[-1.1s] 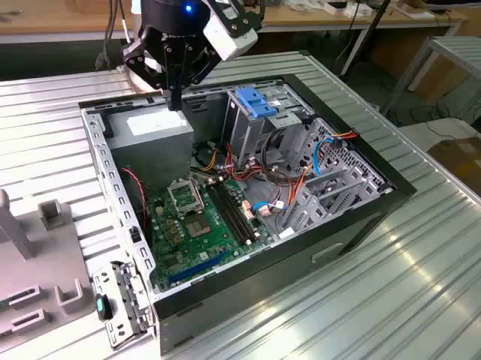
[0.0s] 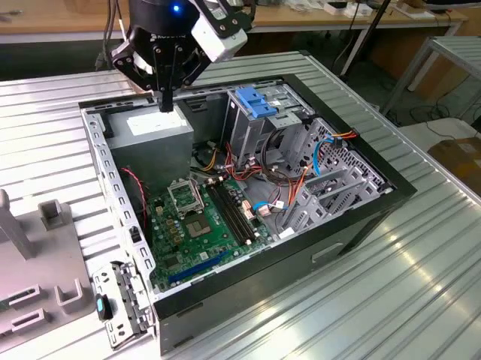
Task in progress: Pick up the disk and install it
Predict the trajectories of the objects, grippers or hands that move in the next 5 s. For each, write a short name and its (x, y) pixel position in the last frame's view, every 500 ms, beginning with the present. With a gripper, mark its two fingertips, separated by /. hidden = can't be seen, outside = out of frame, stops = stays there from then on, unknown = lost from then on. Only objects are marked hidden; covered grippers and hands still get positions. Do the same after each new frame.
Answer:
gripper: (169, 109)/(168, 109) (165, 109)/(164, 109) (158, 111)/(158, 111) (153, 111)/(153, 112) (146, 113)/(146, 113) (141, 114)/(141, 114) (133, 115)/(133, 115) (127, 116)/(127, 116) (120, 118)/(120, 118) (109, 120)/(108, 120) (99, 121)/(99, 121)

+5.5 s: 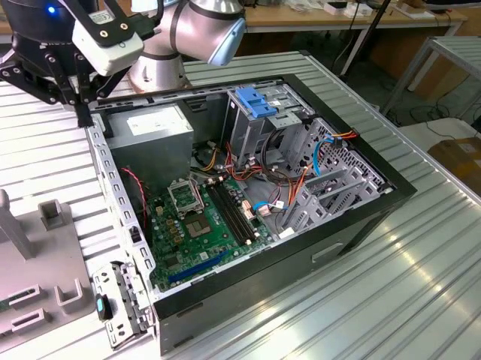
gripper: (89, 123)/(88, 123) (82, 125)/(81, 125) (73, 126)/(72, 126) (64, 128)/(64, 128) (44, 132)/(44, 132) (18, 136)/(18, 136) outside outside outside outside outside

